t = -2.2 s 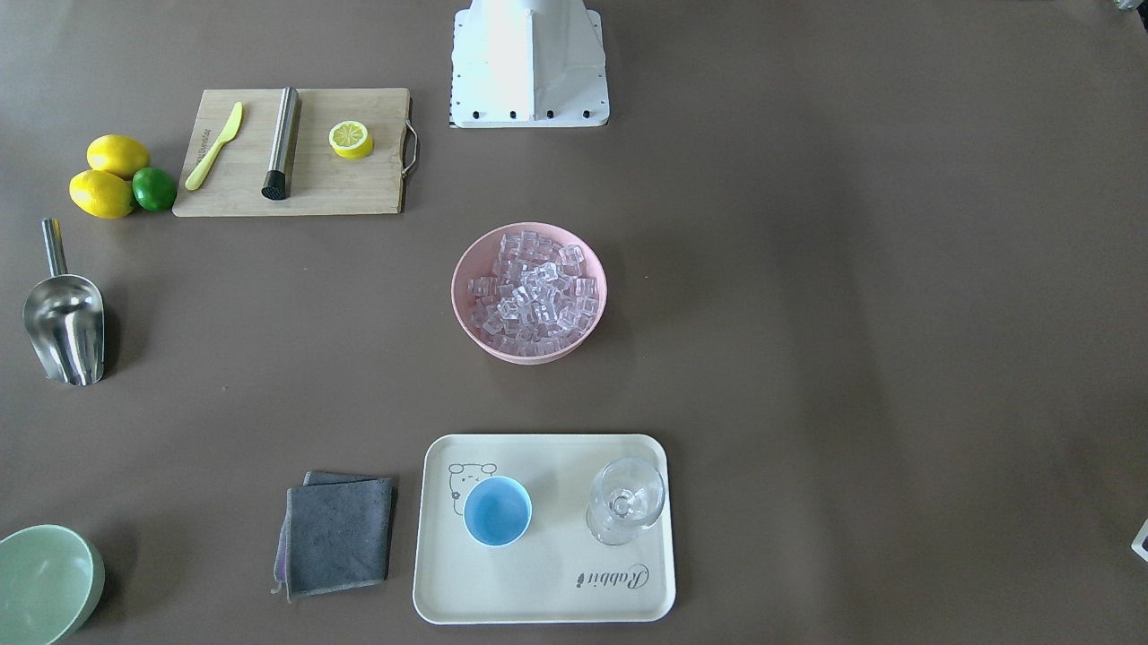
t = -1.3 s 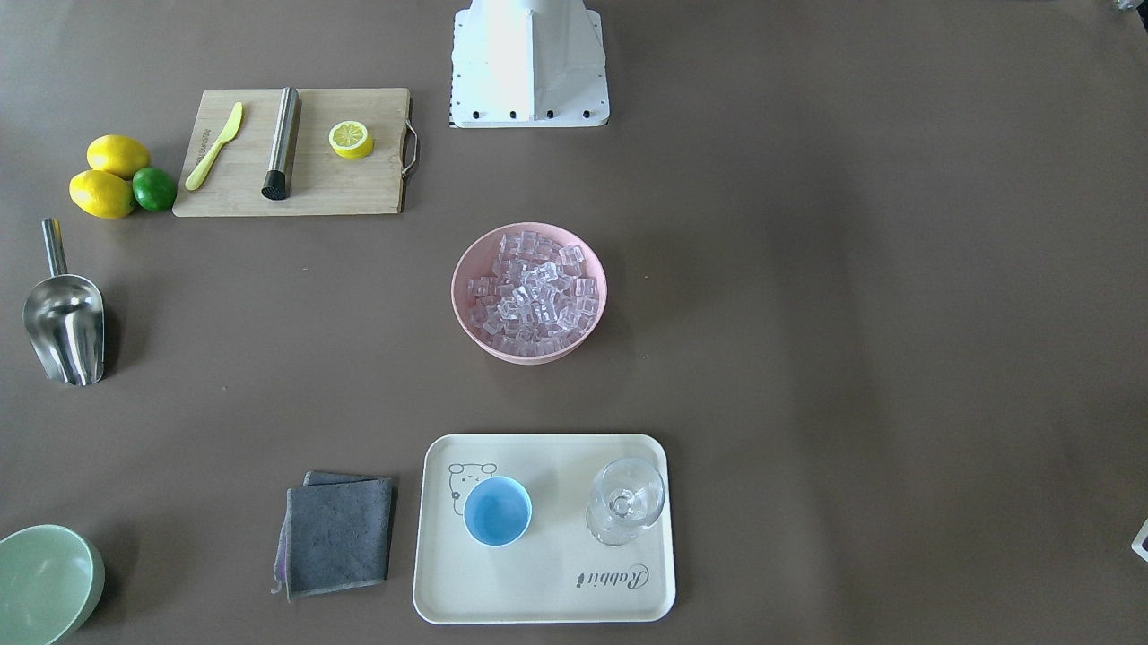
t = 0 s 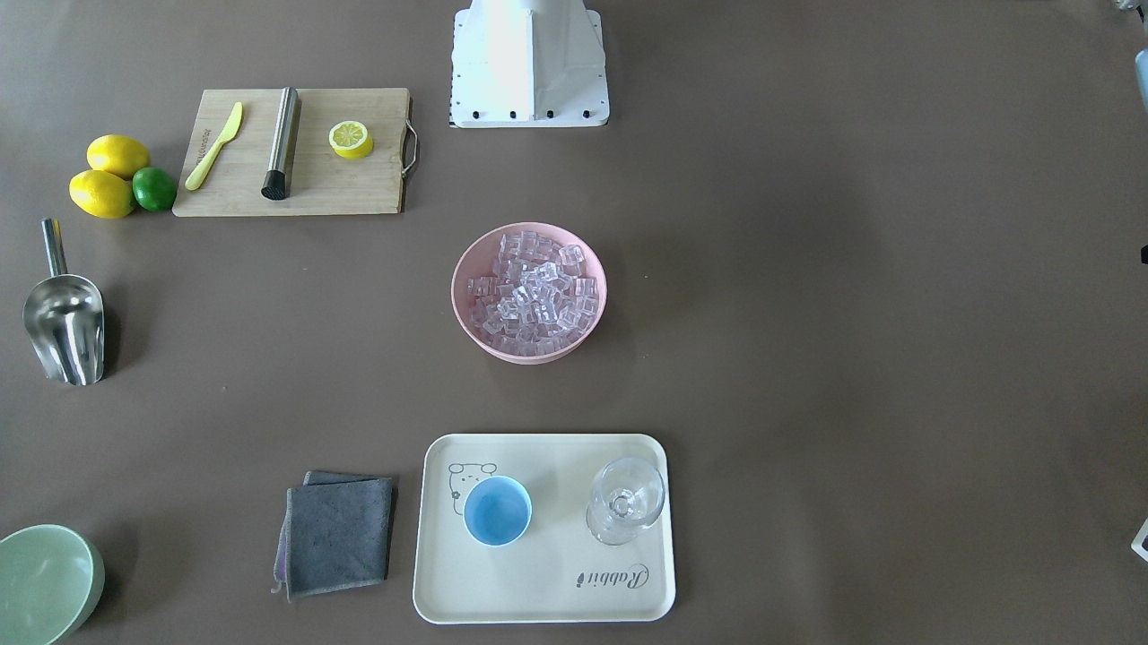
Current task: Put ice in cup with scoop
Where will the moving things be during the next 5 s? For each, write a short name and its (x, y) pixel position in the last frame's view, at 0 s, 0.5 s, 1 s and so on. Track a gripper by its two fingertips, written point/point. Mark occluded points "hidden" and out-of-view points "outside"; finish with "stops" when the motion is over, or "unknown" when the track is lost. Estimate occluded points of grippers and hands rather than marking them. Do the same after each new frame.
metal scoop: (65, 317) (65, 317) (65, 317) (65, 317) (65, 317) (65, 317) (65, 317) (65, 317) (69, 316) (82, 314) (96, 313)
robot's left gripper: outside/(1144, 257) outside/(1080, 247) (1134, 301)/(1073, 244) (1049, 311)/(1003, 250) (905, 307)/(886, 248) (807, 325)/(802, 266) (757, 345)/(753, 287) (681, 327)/(676, 270) (648, 324)/(639, 267) (621, 335)/(611, 278) (609, 334)/(598, 277)
robot's right gripper: outside outside (8, 239)/outside (29, 242)/outside (64, 245)/(2, 255) (72, 243)/(11, 258) (75, 244)/(26, 258) (83, 242)/(39, 256) (75, 247)/(61, 251) (79, 240)/(64, 246) (59, 245)/(41, 254)

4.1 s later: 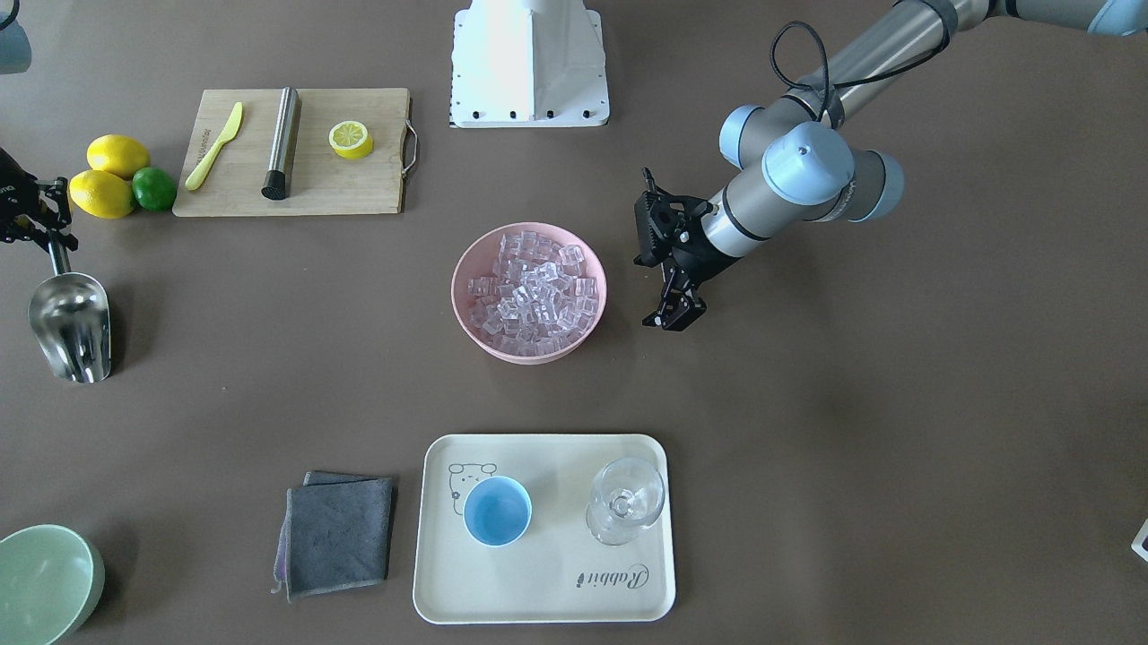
metal scoop: (70, 315) (84, 314) (98, 313) (121, 310) (220, 286) (284, 269) (339, 254) (393, 238) (420, 242) (444, 249) (467, 256)
robot's left gripper: (643, 327)/(634, 271) (619, 335)/(608, 278) (607, 333)/(597, 276) (604, 329)/(594, 273) (604, 328)/(595, 271) (605, 327)/(596, 270) (606, 326)/(597, 269) (610, 325)/(600, 268) (617, 329)/(607, 272) (614, 327)/(602, 270) (605, 324)/(591, 268)
robot's right gripper: (77, 246)/(62, 251) (74, 240)/(59, 247) (61, 248)/(43, 257) (79, 242)/(59, 252) (141, 226)/(125, 239) (231, 217)/(219, 231) (296, 192)/(287, 206) (327, 181)/(320, 194) (370, 182)/(365, 196) (393, 194)/(389, 208) (409, 220)/(405, 234)

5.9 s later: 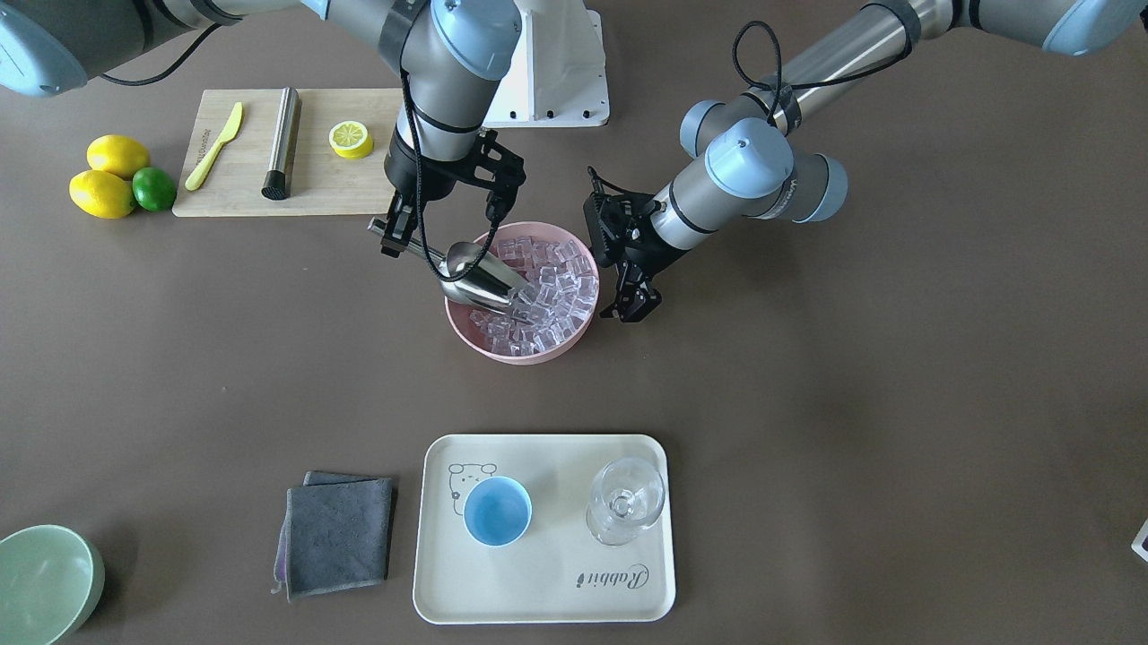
robot's right gripper: (396, 239)/(392, 251) (392, 258)/(388, 270) (393, 265)/(388, 277) (395, 267)/(390, 278) (394, 262)/(388, 275) (401, 260)/(396, 273) (423, 260)/(419, 273) (428, 259)/(424, 273) (416, 258)/(411, 272) (415, 247)/(409, 261) (416, 237)/(408, 251)

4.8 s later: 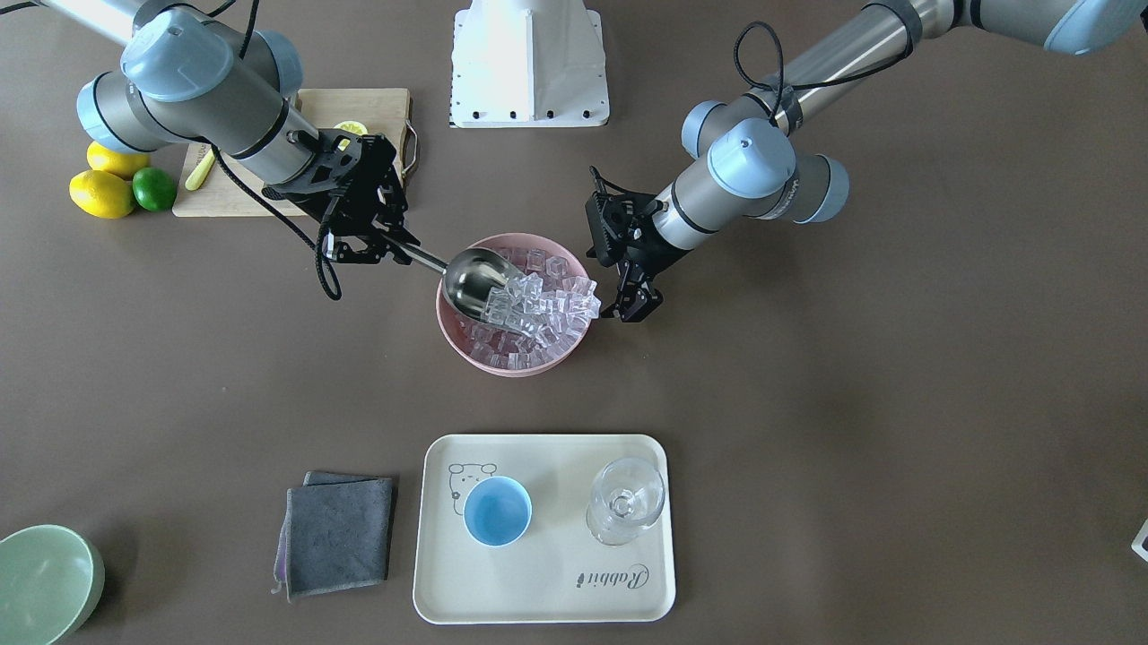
metal scoop: (481, 287) (476, 280) (472, 273) (465, 272) (430, 323) (412, 368) (410, 409) (409, 443) (410, 433) (358, 418) (262, 401)
clump of clear ice cubes: (517, 305) (514, 300) (510, 296) (504, 298) (472, 355) (453, 405) (448, 446) (447, 485) (479, 508) (493, 518) (493, 519)
clear ice cube: (585, 310) (585, 331) (586, 352) (587, 371) stops
clear ice cube: (540, 321) (535, 318) (530, 315) (522, 318) (488, 380) (490, 442) (525, 504) (556, 557) stops
robot's left gripper: (599, 320)/(584, 264) (598, 320)/(584, 264) (599, 320)/(585, 264) (600, 319)/(586, 263) (608, 308)/(594, 253) (641, 302)/(630, 246) (667, 298)/(654, 243) (717, 297)/(685, 246) (815, 319)/(764, 274) (985, 344)/(919, 307) outside/(1105, 293)
robot's right gripper: (417, 241)/(410, 255) (410, 234)/(403, 249) (402, 226)/(394, 240) (399, 224)/(390, 239) (361, 257)/(349, 272) (350, 308)/(335, 321) (359, 354)/(342, 367) (355, 362)/(339, 375) (359, 350)/(343, 363) (349, 346)/(332, 360) (226, 320)/(207, 331)

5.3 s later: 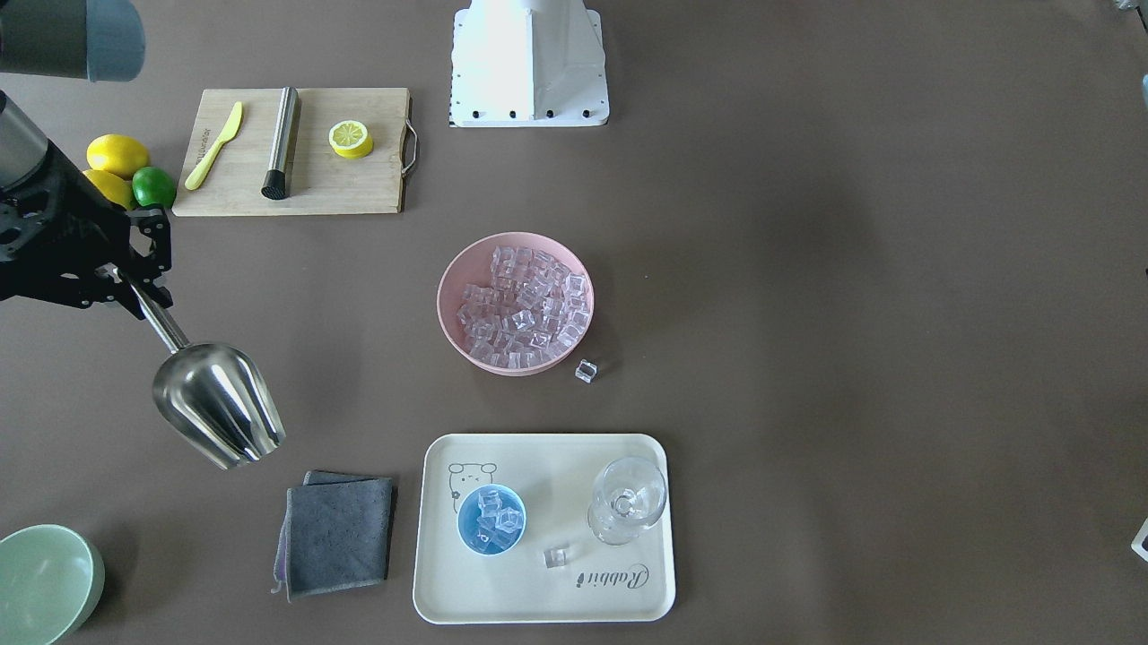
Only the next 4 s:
metal scoop: (208, 391) (103, 367) (45, 354) (55, 357) stops
robot's right gripper: (126, 292)/(106, 301) outside outside outside outside outside outside stops

